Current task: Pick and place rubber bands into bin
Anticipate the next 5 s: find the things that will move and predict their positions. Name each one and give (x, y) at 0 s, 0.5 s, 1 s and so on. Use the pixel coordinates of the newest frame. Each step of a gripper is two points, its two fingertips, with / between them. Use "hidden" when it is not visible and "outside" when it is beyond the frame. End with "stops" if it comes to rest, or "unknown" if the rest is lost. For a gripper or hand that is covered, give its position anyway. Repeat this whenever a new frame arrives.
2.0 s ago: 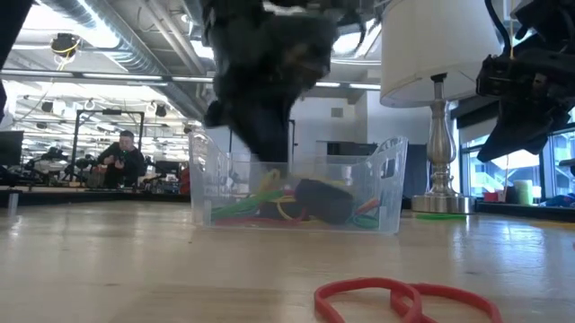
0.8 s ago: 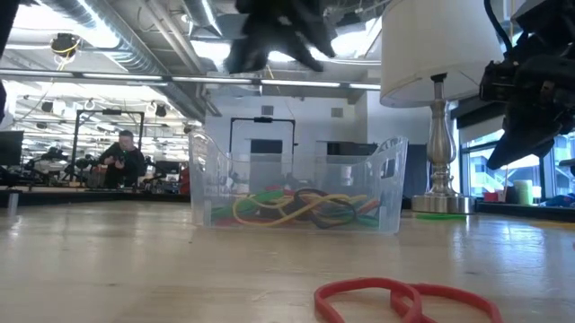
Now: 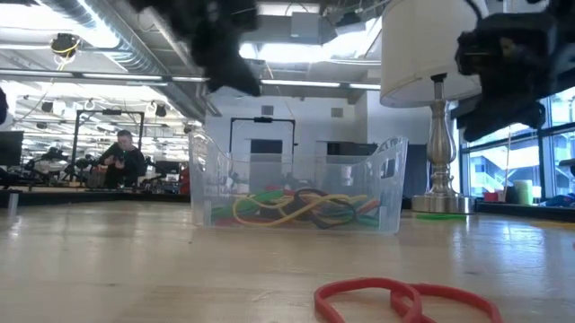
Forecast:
yellow rubber band: (557, 224) (557, 224) (507, 176) (456, 129) (406, 81) (310, 140) (257, 174) (252, 197) stops
robot's left gripper: (262, 94)/(262, 94) (187, 80)/(187, 80) (175, 69)/(175, 69) (168, 78)/(168, 78) stops
robot's right gripper: (466, 140)/(466, 140) (555, 191)/(562, 190) outside (533, 193)/(533, 193) (394, 70)/(394, 70) (297, 127)/(297, 127) (269, 154)/(274, 155) (290, 124)/(300, 129) (407, 122)/(410, 124) (460, 177)/(463, 178) (442, 196)/(447, 197)

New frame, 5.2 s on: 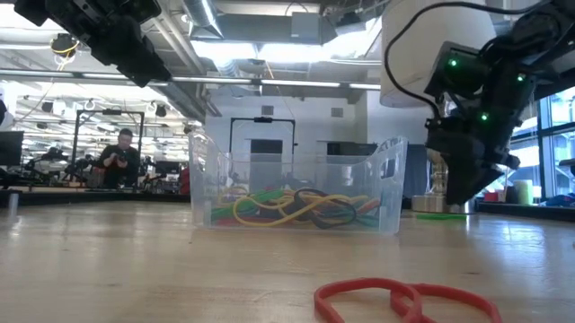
green rubber band: (441, 216) (442, 216) (428, 168) (354, 105) (295, 142) (327, 188) (340, 196) stops
robot's left gripper: (169, 77)/(169, 77) (172, 80)/(172, 80) (171, 81)/(171, 81) (171, 81)/(171, 81) (171, 81)/(171, 81) (171, 81)/(171, 81) (171, 81)/(171, 81) (174, 85)/(174, 85) (204, 107)/(202, 105) (256, 149)/(265, 148) (249, 196)/(261, 195)
robot's right gripper: (446, 203)/(454, 203) (457, 223)/(462, 223) (459, 184)/(459, 184) (370, 83)/(370, 83) (317, 162)/(317, 162) (350, 166)/(357, 164) (335, 149)/(355, 147) (366, 101)/(386, 105) (487, 124)/(492, 127) (483, 152)/(484, 153) (472, 148)/(472, 149)

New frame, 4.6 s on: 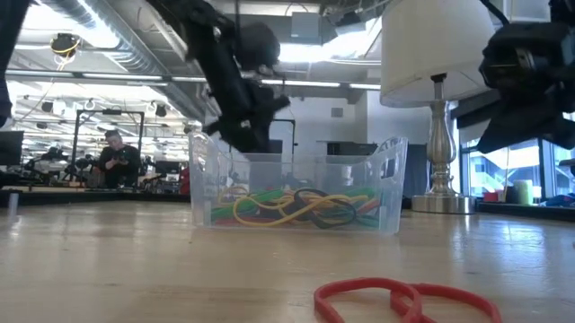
red rubber band: hidden hidden hidden (232, 175) (250, 120) (273, 94) (276, 150) (266, 180) (261, 195) stops
robot's left gripper: (257, 160)/(268, 158) (247, 197)/(258, 197) (243, 211)/(254, 212) (231, 199)/(231, 199) (247, 105)/(248, 105) (282, 39)/(282, 39) (281, 139)/(281, 139) (270, 151)/(272, 150) (261, 147)/(272, 146) (264, 114)/(264, 114) (212, 88)/(212, 88)
robot's right gripper: (479, 151)/(479, 152) (468, 148)/(468, 148) (446, 129)/(446, 129) (444, 126)/(445, 127) (447, 130)/(448, 131) (449, 130)/(449, 132) (453, 131)/(453, 133) (455, 132)/(455, 133) (455, 132)/(455, 133) (445, 107)/(445, 107) (470, 125)/(470, 125)

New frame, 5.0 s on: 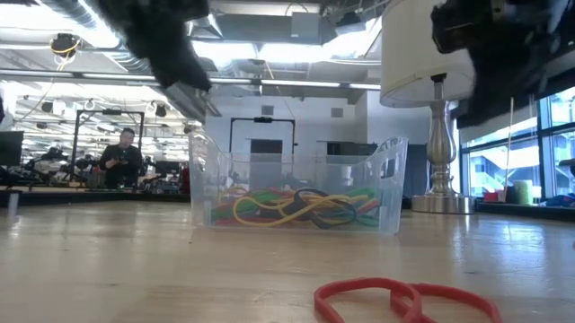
blue rubber band: hidden hidden hidden (501, 52) (406, 71) (319, 135) (302, 176) (299, 189) stops
robot's left gripper: (212, 88)/(212, 88) (173, 90)/(173, 89) (169, 82)/(169, 82) (168, 82)/(168, 82) (158, 89)/(158, 89) (155, 83)/(155, 83) (153, 84)/(153, 84) (153, 84)/(153, 84) (154, 81)/(154, 81) (159, 80)/(158, 80) (161, 82)/(161, 82)
robot's right gripper: (470, 125)/(470, 125) outside outside outside (403, 74)/(404, 74) (304, 109)/(304, 109) (305, 176)/(308, 176) (295, 129)/(308, 135) (419, 110)/(423, 114) outside outside

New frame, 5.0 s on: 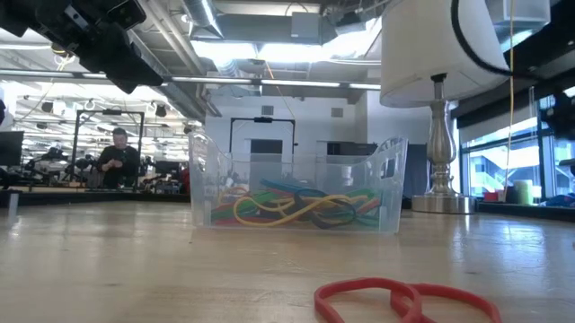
yellow rubber band: hidden hidden (505, 154) (383, 63) (311, 134) (306, 170) (311, 186) stops
robot's left gripper: (161, 82)/(161, 82) (162, 84)/(162, 84) (163, 83)/(163, 83) (163, 83)/(163, 83) (163, 83)/(162, 83) (162, 83)/(162, 83) (164, 86)/(164, 86) (212, 98)/(212, 98) (288, 127)/(293, 125) (297, 176)/(312, 173) (282, 186)/(298, 184)
robot's right gripper: outside outside outside (393, 26)/(393, 26) (309, 113)/(309, 113) (312, 165)/(317, 166) (321, 127)/(332, 131) (421, 122)/(423, 126) (474, 152)/(474, 154) (480, 159)/(480, 161) (483, 156)/(483, 158)

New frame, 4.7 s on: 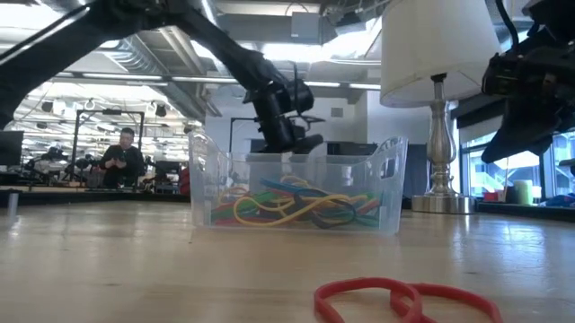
robot's left gripper: (287, 184)/(303, 181) (275, 184)/(291, 184) (267, 203)/(282, 201) (260, 208)/(266, 207) (295, 182)/(295, 182) (284, 197)/(284, 197) (265, 207)/(265, 207) (255, 189)/(255, 189) (262, 195)/(268, 195) (260, 206)/(262, 206) (265, 184)/(265, 184)
robot's right gripper: (483, 160)/(483, 162) (483, 155)/(483, 158) (483, 155)/(483, 157) (480, 152)/(480, 154) stops

